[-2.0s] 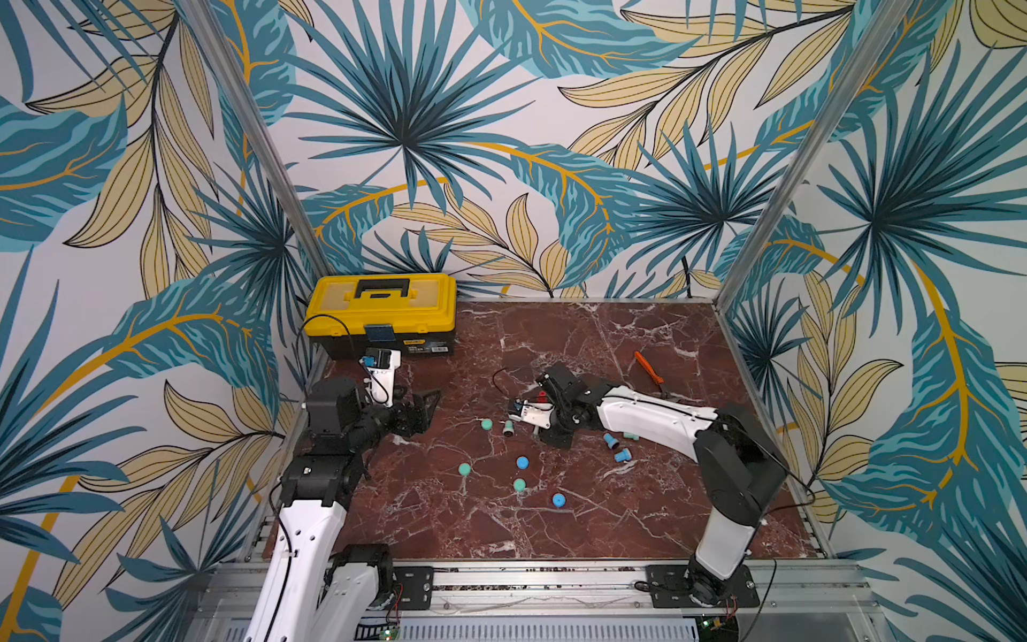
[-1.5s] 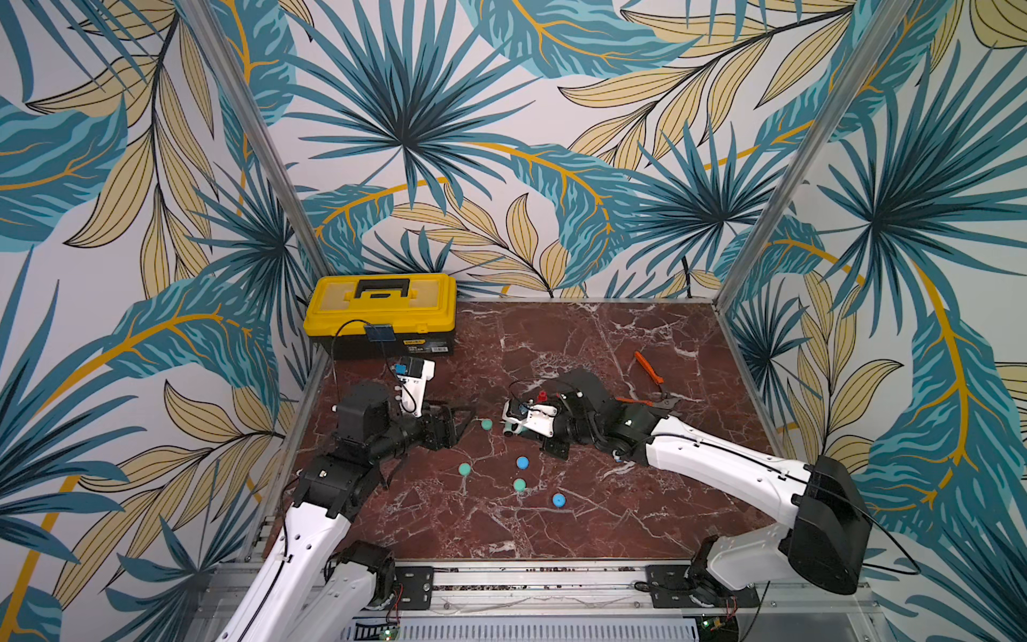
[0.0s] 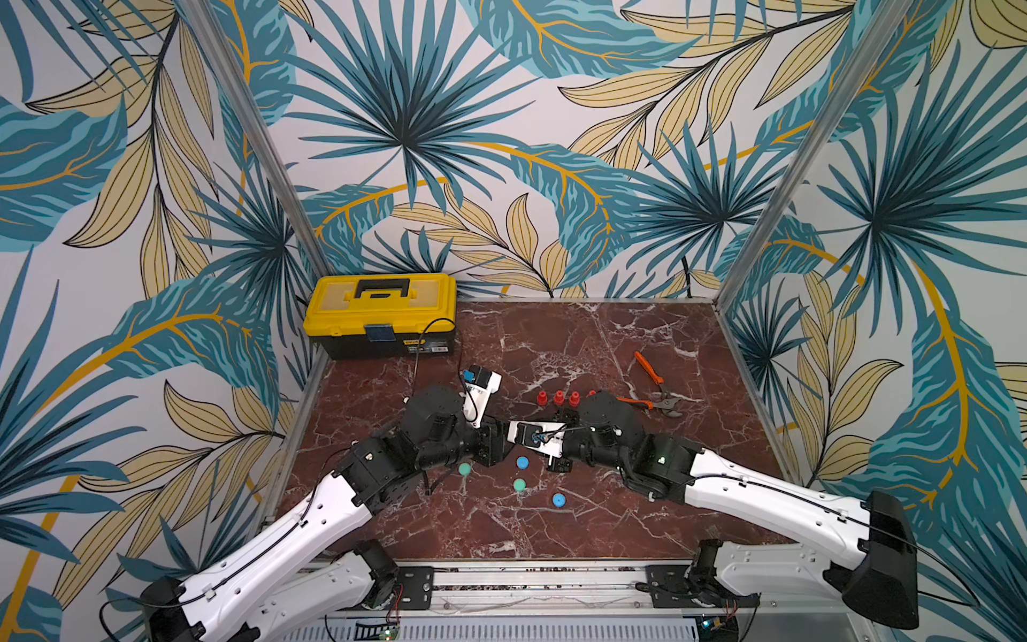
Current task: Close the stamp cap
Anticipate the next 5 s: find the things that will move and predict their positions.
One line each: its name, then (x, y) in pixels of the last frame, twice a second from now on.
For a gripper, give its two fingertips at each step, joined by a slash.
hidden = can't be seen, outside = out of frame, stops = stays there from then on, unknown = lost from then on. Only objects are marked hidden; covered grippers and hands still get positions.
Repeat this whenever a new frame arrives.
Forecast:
green stamp: hidden hidden (518, 427) (506, 449) (504, 457) (504, 456) (504, 454) (515, 445) (517, 459) hidden hidden
robot's left gripper: (511, 426)/(526, 431) (515, 428)/(524, 432) (514, 421)/(521, 429) (501, 440)/(504, 459) (503, 445)/(506, 465) (505, 443)/(508, 463) (506, 440)/(509, 461) (487, 403)/(507, 445) (423, 373)/(451, 389) (395, 386)/(426, 390) (393, 386)/(426, 389)
robot's right gripper: (515, 436)/(517, 427) (517, 436)/(518, 428) (530, 425)/(539, 406) (509, 422)/(508, 421) (510, 440)/(505, 442) (507, 449)/(504, 450) (506, 450)/(503, 451) (516, 439)/(517, 438) (513, 459)/(519, 458) (517, 485)/(523, 484) (513, 480)/(519, 478)

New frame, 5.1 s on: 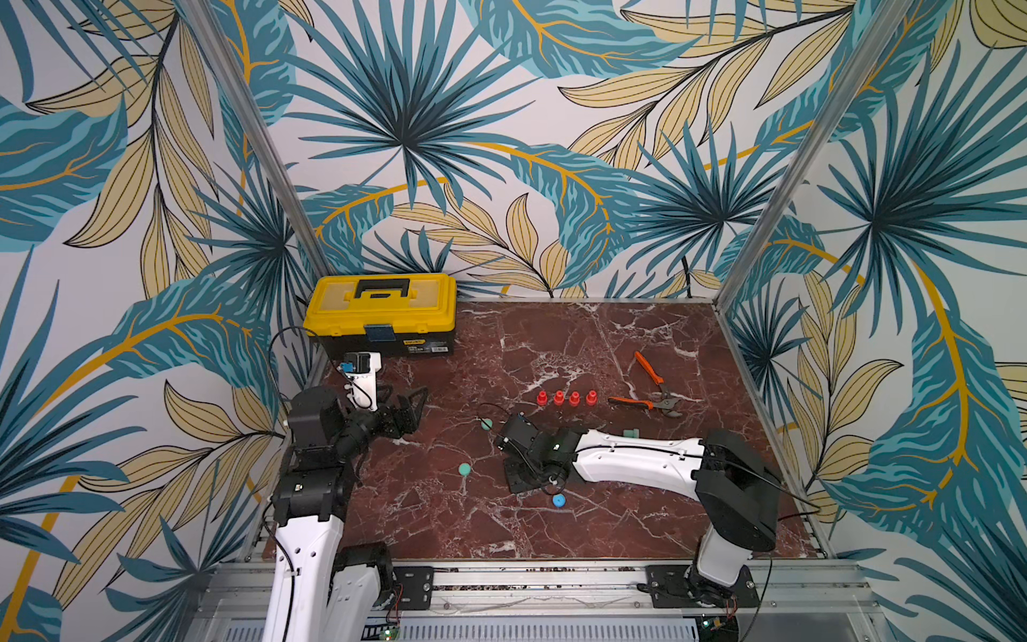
robot's right gripper: (513, 480)/(519, 478) (515, 482)/(521, 480) (518, 483)/(524, 482) (508, 481)/(514, 479) (509, 483)/(515, 480) (508, 482)/(514, 479) (512, 437)/(518, 435) (518, 403)/(524, 401) (520, 398)/(526, 396) (517, 399)/(528, 396) (531, 385)/(543, 381)

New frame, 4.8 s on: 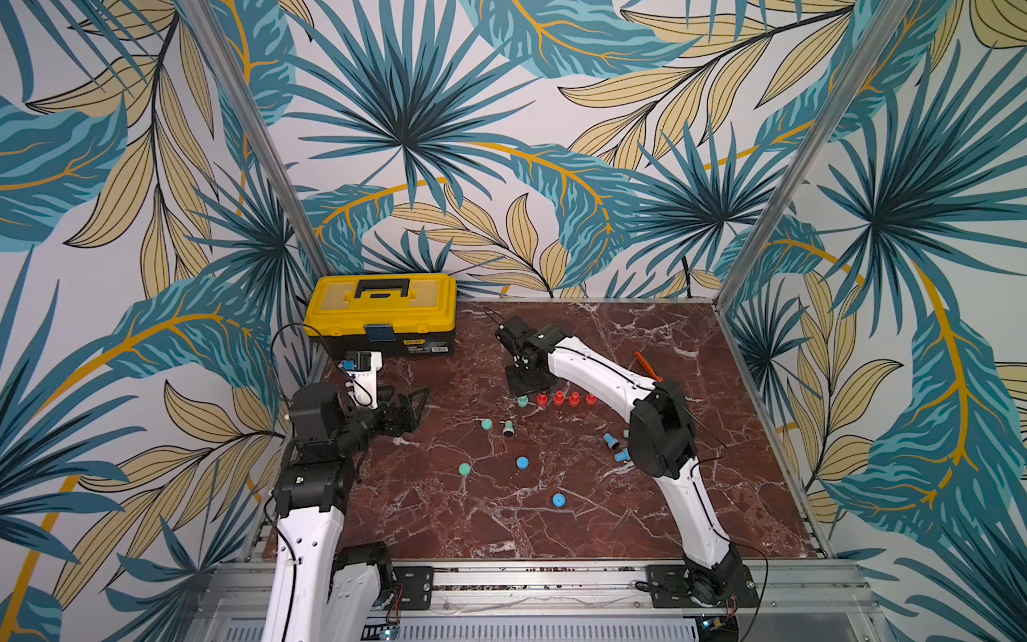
blue stamp: (610, 440) (610, 440) (610, 440) (610, 440) (610, 441) (599, 431) (555, 400) (522, 389) (508, 385) (510, 397) (513, 409)
robot's left gripper: (395, 386)/(427, 389) (394, 386)/(426, 389) (394, 386)/(426, 389) (393, 386)/(425, 389) (393, 386)/(425, 389) (396, 387)/(427, 389) (438, 388)/(466, 399) (488, 385)/(514, 403) (497, 376)/(519, 392) (507, 381)/(517, 389) (509, 398)/(517, 409)
robot's right gripper: (518, 390)/(530, 387) (562, 402)/(574, 399) (600, 434)/(614, 431) (601, 441)/(613, 438) (604, 443)/(609, 442) (594, 430)/(600, 429) (553, 390)/(558, 391) (520, 376)/(523, 379) (506, 376)/(509, 378) (505, 375)/(508, 378) (532, 381)/(542, 383)

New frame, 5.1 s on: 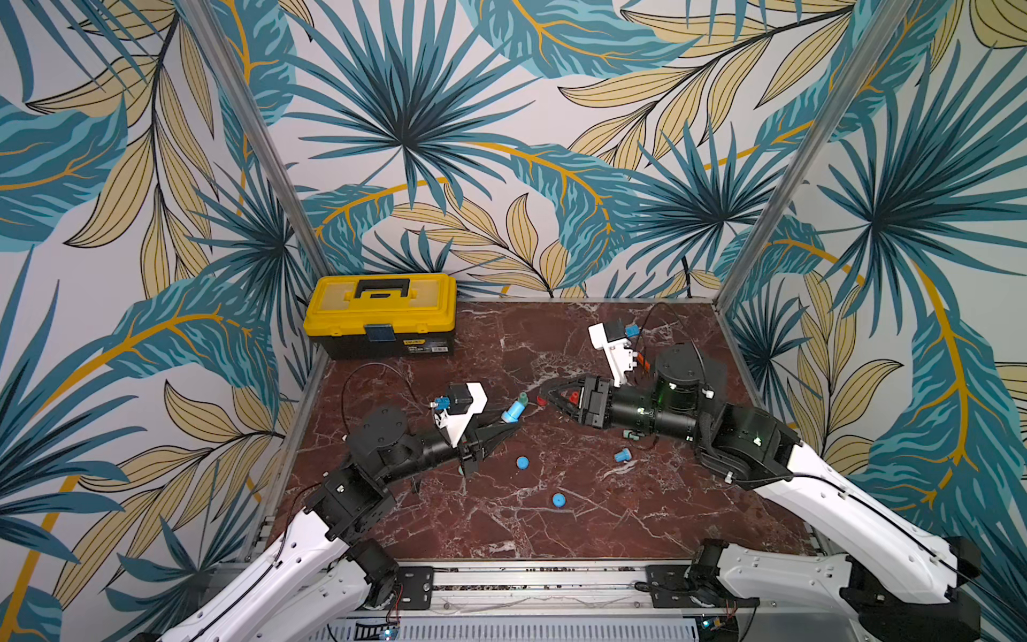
blue stamp: (513, 412) (518, 442) (522, 447) (526, 441) hidden hidden hidden hidden hidden hidden hidden
robot's left gripper: (513, 411)/(520, 424) (525, 440)/(527, 457) (525, 444)/(527, 463) (497, 395)/(518, 433) (423, 375)/(457, 390) (406, 383)/(443, 397) stops
robot's right gripper: (539, 392)/(549, 392) (524, 444)/(530, 443) (520, 452)/(523, 451) (544, 422)/(549, 422) (539, 443)/(545, 442) (505, 445)/(511, 443) (484, 427)/(490, 425) (514, 447)/(521, 447) (517, 456)/(523, 455) stops

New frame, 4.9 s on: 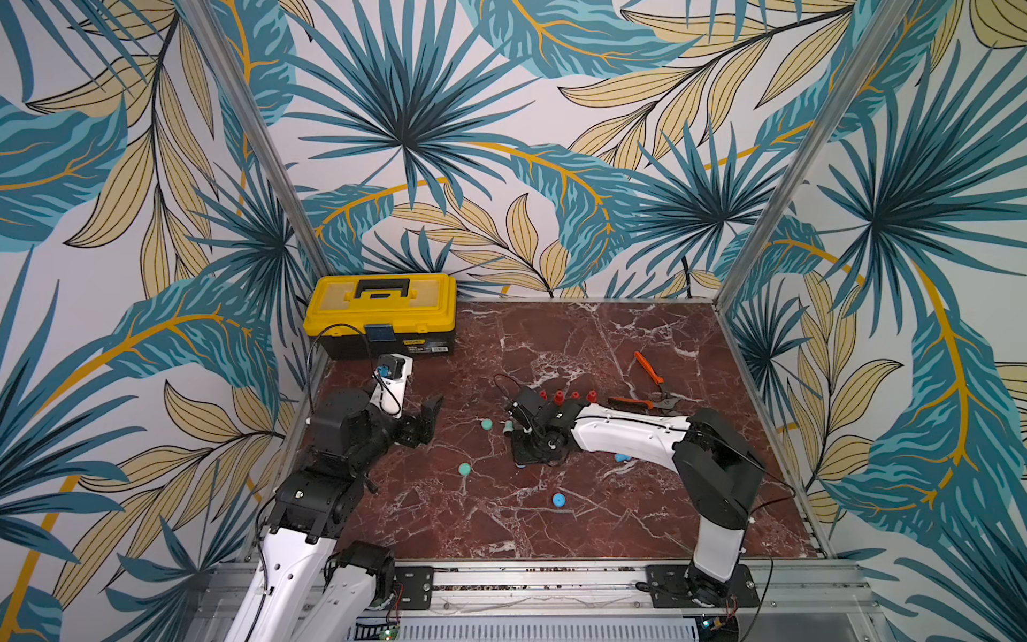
robot's right gripper: (518, 457)/(524, 457) (521, 463)/(527, 462) (520, 464)/(526, 463) (520, 461)/(526, 459) (525, 456)/(531, 454) (583, 424)/(589, 423) (592, 420)/(598, 420) (591, 419)/(601, 418) (593, 413)/(604, 413) (615, 439)/(630, 442) (612, 454)/(627, 459)

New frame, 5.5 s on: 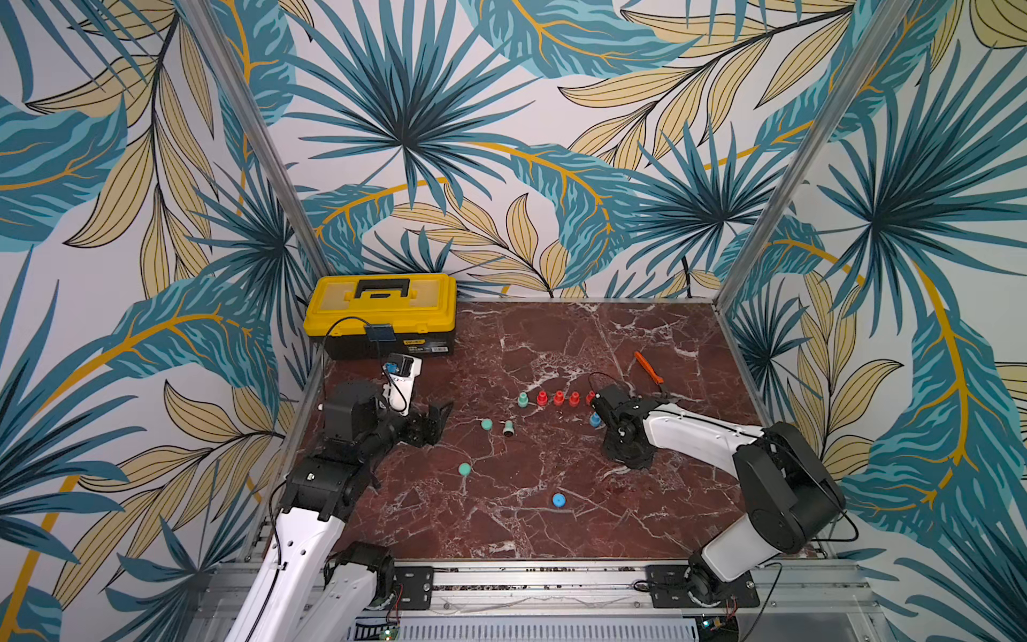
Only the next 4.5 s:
blue stamp: hidden hidden (591, 409) (557, 411) hidden hidden hidden hidden (559, 395) (566, 399)
robot's left gripper: (417, 392)/(451, 403) (418, 392)/(452, 403) (434, 389)/(464, 399) (495, 395)/(522, 408) (524, 412)/(546, 419) (531, 412)/(547, 416) (532, 417)/(543, 419) (537, 400)/(546, 403) (553, 389)/(558, 394) (562, 395)/(564, 401)
robot's right gripper: (618, 457)/(629, 460) (619, 455)/(625, 457) (595, 419)/(601, 418) (548, 426)/(551, 419) (535, 429)/(537, 421) (533, 424)/(534, 416) (532, 424)/(533, 416) (544, 419)/(549, 401) (575, 419)/(584, 394) (563, 418)/(567, 399)

